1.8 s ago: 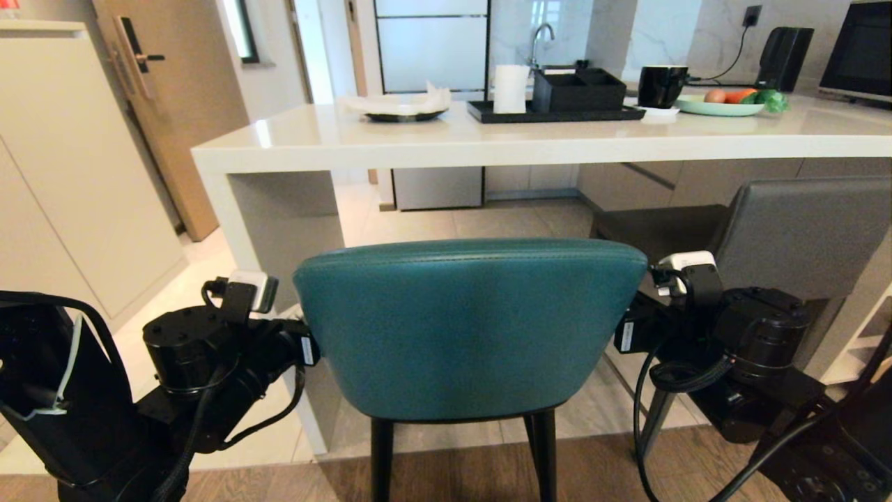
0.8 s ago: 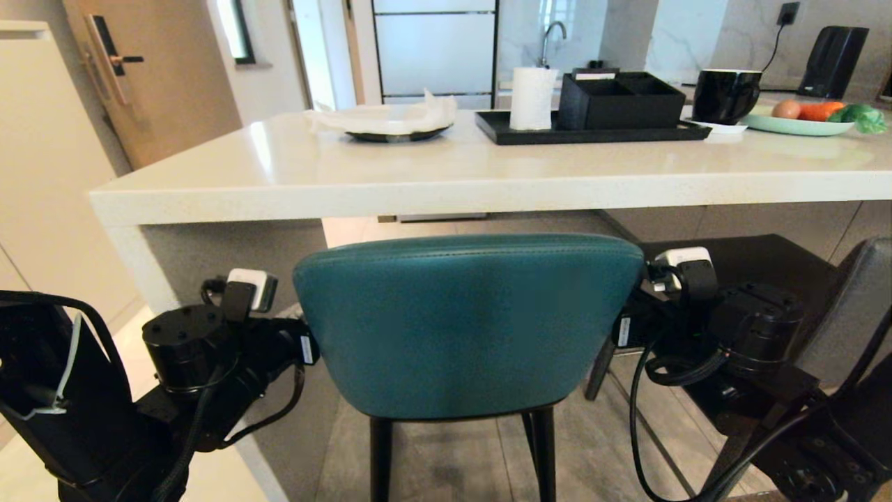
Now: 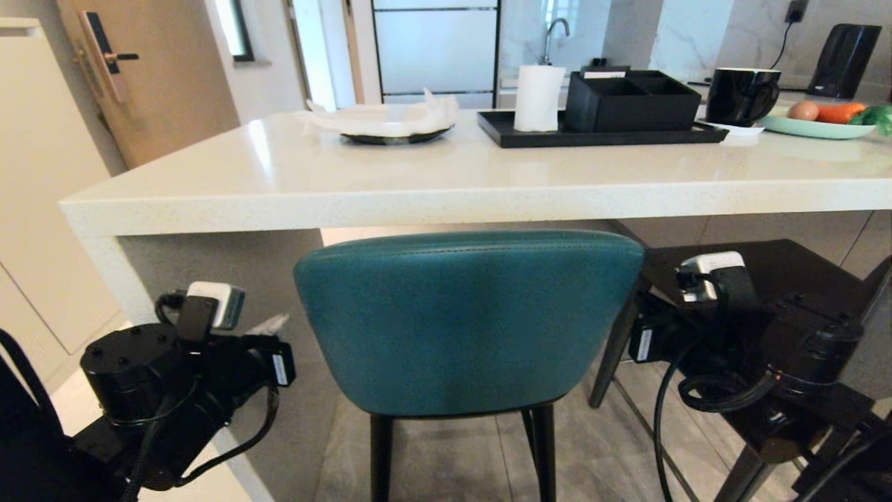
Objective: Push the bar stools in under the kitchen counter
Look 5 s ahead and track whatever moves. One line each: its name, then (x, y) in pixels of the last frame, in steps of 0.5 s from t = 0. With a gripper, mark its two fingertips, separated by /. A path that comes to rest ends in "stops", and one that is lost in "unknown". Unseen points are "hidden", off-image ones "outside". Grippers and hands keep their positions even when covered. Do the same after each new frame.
teal bar stool: (466, 364) (466, 364) (466, 364) (466, 364) (466, 364) (466, 364) (466, 364) (466, 364) (465, 360) (463, 341) (457, 304)
left gripper: (288, 315)/(284, 322) (223, 324)/(225, 334) (104, 338)/(109, 347) outside outside outside outside outside outside outside outside
right gripper: (640, 291)/(637, 301) (731, 308)/(727, 318) outside outside outside outside outside outside outside outside outside

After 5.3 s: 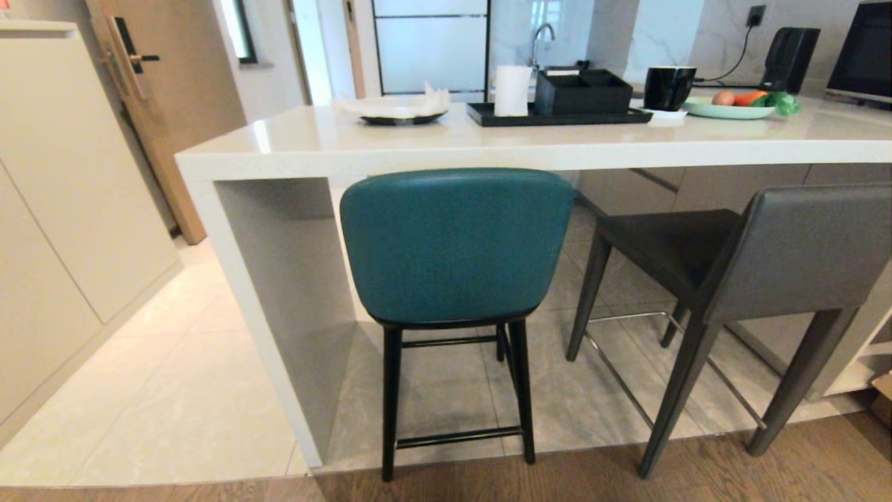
teal bar stool: (456, 293) (443, 293) (397, 294) (344, 294) (294, 294) (263, 294) (266, 296) (273, 321) (279, 335) (284, 345) (289, 356)

